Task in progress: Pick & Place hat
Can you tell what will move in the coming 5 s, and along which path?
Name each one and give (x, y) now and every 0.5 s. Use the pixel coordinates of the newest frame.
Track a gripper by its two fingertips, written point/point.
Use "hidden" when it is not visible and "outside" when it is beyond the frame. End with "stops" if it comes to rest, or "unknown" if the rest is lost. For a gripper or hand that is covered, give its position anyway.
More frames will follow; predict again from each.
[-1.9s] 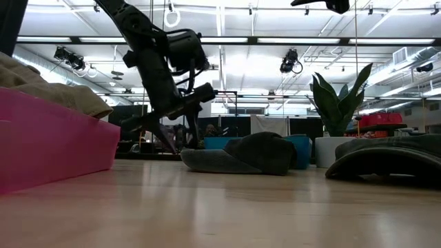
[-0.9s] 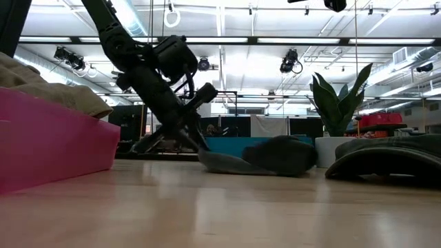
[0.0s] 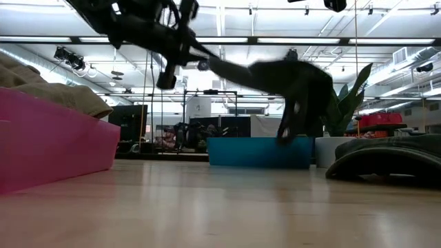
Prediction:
dark grey baseball cap: (279, 88) (256, 34) (259, 18) (262, 1) hidden hidden hidden hidden (252, 15) (250, 53) (251, 82)
robot's left gripper: (217, 62)/(217, 61) (200, 20)/(201, 19) outside outside outside outside outside outside (193, 24)/(195, 8) stops
robot's right gripper: outside/(289, 2) outside/(311, 6) outside outside outside outside outside outside outside (248, 18)/(248, 18) (243, 60)/(243, 60)

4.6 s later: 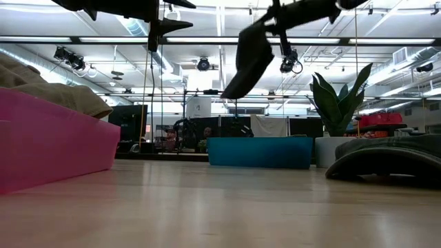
dark grey baseball cap: (249, 62) (252, 87) (254, 113) (258, 123) (262, 129) (266, 135) stops
robot's right gripper: (246, 29)/(246, 29) (244, 67)/(244, 67) (245, 89)/(245, 89) (251, 98)/(251, 98) (261, 108)/(261, 108) (273, 127)/(273, 127) (274, 129)/(278, 132) (266, 123)/(282, 135) (275, 119)/(287, 128) (272, 91)/(280, 99) (296, 33)/(301, 49)

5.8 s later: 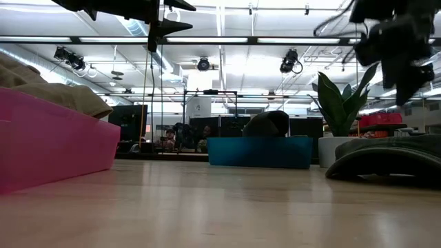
dark green baseball cap: (391, 157) (391, 157) (391, 157) (392, 157) (386, 153) (350, 121) (318, 59) (295, 17) (286, 17) (278, 17) (270, 20)
robot's right gripper: (387, 88)/(400, 104) (387, 139)/(414, 155) (386, 155)/(412, 168) (391, 166)/(415, 178) (384, 158)/(385, 160) (338, 83)/(339, 83) (311, 31)/(312, 31) outside outside outside (257, 20)/(258, 20)

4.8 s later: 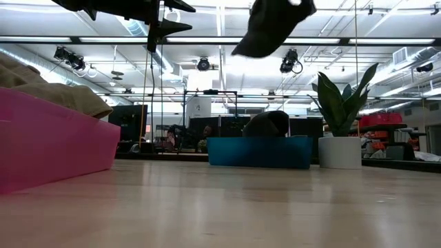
dark green baseball cap: (273, 17) (265, 25) (257, 33) (248, 28) (238, 2) hidden hidden hidden hidden hidden hidden
robot's left gripper: (192, 26)/(195, 11) (193, 22)/(195, 6) (194, 20)/(195, 3) (192, 20)/(193, 3) (190, 11)/outside (194, 9)/outside outside outside outside outside outside
robot's right gripper: outside (249, 45)/(249, 45) (244, 61)/(244, 61) outside outside outside outside outside outside outside outside

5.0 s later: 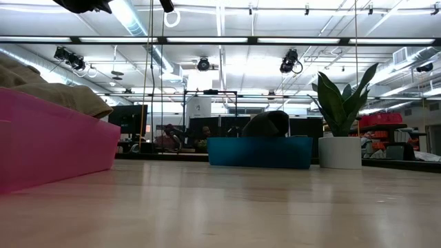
dark green baseball cap: hidden hidden hidden hidden hidden hidden (241, 51) (241, 89) (249, 108) (249, 115) (246, 121)
robot's right gripper: outside outside outside outside outside outside (237, 17)/(237, 19) (231, 57)/(232, 59) (239, 69)/(240, 70) (235, 86)/(236, 87) (234, 102)/(235, 103)

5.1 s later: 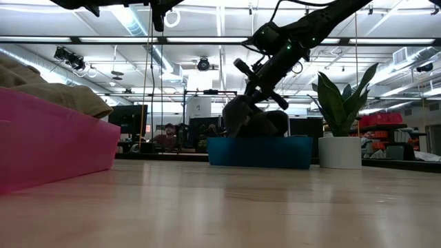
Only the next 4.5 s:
dark grey baseball cap: (265, 132) (268, 134) (272, 137) stops
dark green baseball cap: (245, 122) (252, 128) (259, 133) (262, 132) (261, 129) stops
robot's left gripper: outside outside outside outside outside outside outside (191, 4)/outside outside outside
robot's right gripper: (238, 106)/(239, 107) (261, 125)/(262, 125) (265, 142)/(266, 142) (269, 142)/(274, 143) (260, 119)/(279, 127) (273, 119)/(277, 122) (282, 69)/(287, 74) (313, 4)/(313, 22) (333, 19)/(332, 23) (341, 32)/(341, 33)

